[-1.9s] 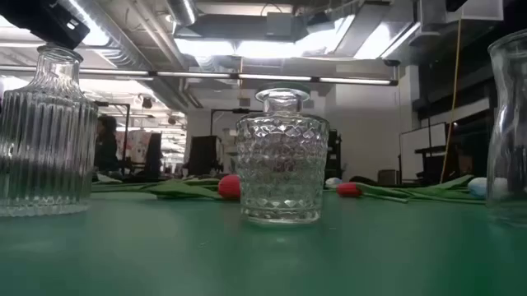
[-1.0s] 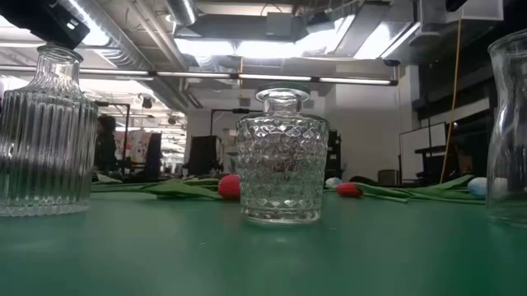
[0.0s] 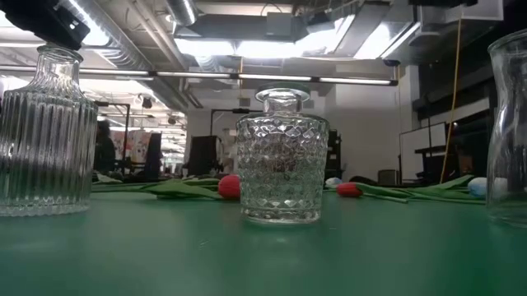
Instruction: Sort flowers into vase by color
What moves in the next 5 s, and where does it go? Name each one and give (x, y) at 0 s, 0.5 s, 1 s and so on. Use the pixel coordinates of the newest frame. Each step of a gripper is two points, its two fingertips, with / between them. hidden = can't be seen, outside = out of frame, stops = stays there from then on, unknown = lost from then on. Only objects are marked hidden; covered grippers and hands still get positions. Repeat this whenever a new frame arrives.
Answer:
robot's left gripper: (78, 48)/(76, 47) (81, 45)/(79, 44) (105, 36)/(104, 35) (148, 60)/(148, 58) (159, 39)/(159, 38) (159, 42)/(159, 40) (161, 51)/(161, 48) (154, 93)/(156, 66) (118, 84)/(120, 60) (108, 130)/(116, 111) (136, 108)/(137, 87)
robot's right gripper: outside outside outside outside (374, 73)/(374, 75) (379, 93)/(376, 99) (375, 103)/(371, 107) (374, 113)/(371, 112) (367, 125)/(362, 122) (386, 158)/(378, 151) (387, 172)/(378, 164)

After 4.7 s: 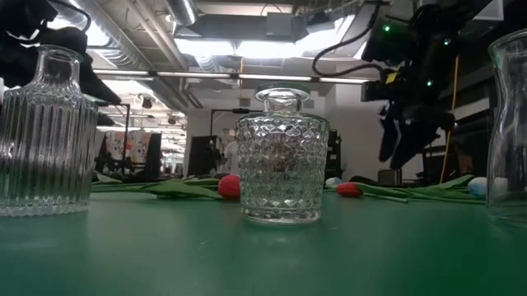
red tulip with green stem: (402, 194) (402, 194) (402, 194) (400, 194) (373, 148) hidden hidden hidden hidden (517, 17) (497, 26)
robot's left gripper: (116, 119)/(121, 99) (137, 104)/(137, 84) (132, 110)/(131, 90) stops
robot's right gripper: (387, 167)/(379, 159) (390, 178)/(382, 170) (394, 190)/(391, 184) (397, 200)/(396, 198) (360, 149)/(360, 149) outside outside outside outside outside outside

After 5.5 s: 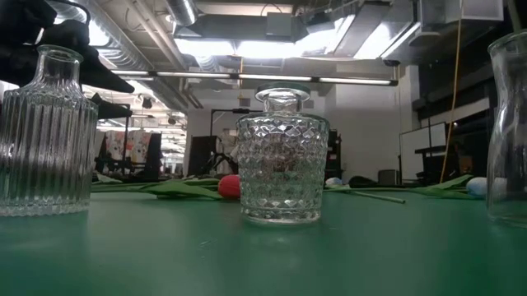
red tulip with green stem: (517, 25) (516, 23) (491, 29) stops
robot's left gripper: (131, 113)/(133, 92) (131, 113)/(133, 92) (131, 113)/(133, 92) (131, 114)/(133, 93) (131, 114)/(134, 92) (131, 114)/(133, 92) (131, 114)/(133, 92) (131, 114)/(134, 92) (131, 115)/(134, 94) (130, 121)/(134, 100) (130, 125)/(135, 104)
robot's right gripper: outside outside outside outside outside outside outside (269, 46)/(280, 54) (230, 83)/(238, 94) (291, 70)/(298, 81) (281, 111)/(295, 125)

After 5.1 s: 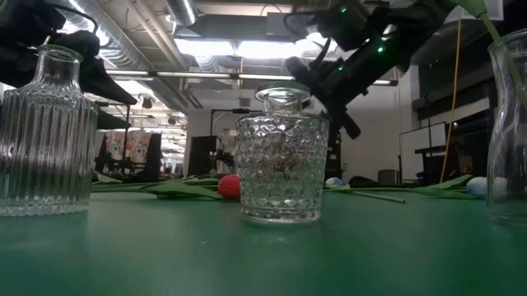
red tulip with green stem: (177, 189) (177, 189) (177, 189) (177, 189) (177, 189) (177, 189) (197, 188) (211, 188) stops
tulip with green stem: hidden hidden hidden hidden hidden hidden hidden hidden (301, 62) (334, 51) (389, 35)
robot's right gripper: (276, 120)/(295, 137) (263, 155)/(289, 170) (257, 171)/(284, 186) (252, 171)/(278, 187) (248, 175)/(272, 189) (259, 185)/(268, 189) (260, 174)/(261, 174) (276, 127)/(276, 127) (292, 74)/(292, 74) outside outside

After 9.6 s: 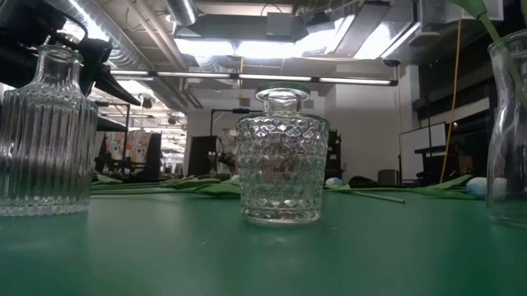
robot's left gripper: (128, 129)/(140, 106) (128, 129)/(140, 106) (128, 129)/(140, 106) (134, 118)/(141, 91) (161, 59)/(161, 28) (184, 115)/(190, 95) (199, 123)/(206, 106) (198, 123)/(207, 105) (201, 139)/(210, 124) stops

